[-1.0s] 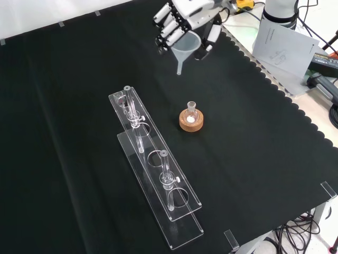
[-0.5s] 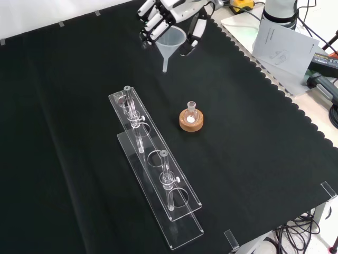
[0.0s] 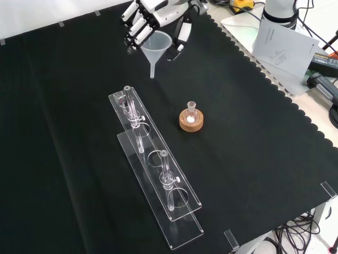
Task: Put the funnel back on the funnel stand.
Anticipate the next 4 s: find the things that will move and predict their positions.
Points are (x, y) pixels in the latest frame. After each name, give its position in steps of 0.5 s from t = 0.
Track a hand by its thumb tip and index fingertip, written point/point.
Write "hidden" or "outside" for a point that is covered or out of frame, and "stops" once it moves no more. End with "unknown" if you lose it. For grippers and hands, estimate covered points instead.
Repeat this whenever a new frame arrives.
translucent plastic funnel: (155, 48) (143, 56) (124, 63) (124, 70) (127, 79) (123, 92) stops
white five-fingered robot hand: (169, 59)/(130, 52) (157, 67)/(117, 60) (138, 74)/(97, 69) (138, 81)/(98, 77) (140, 90)/(102, 87) (146, 95)/(101, 93) (155, 91)/(105, 86) (161, 66)/(110, 55) (166, 43)/(117, 26)

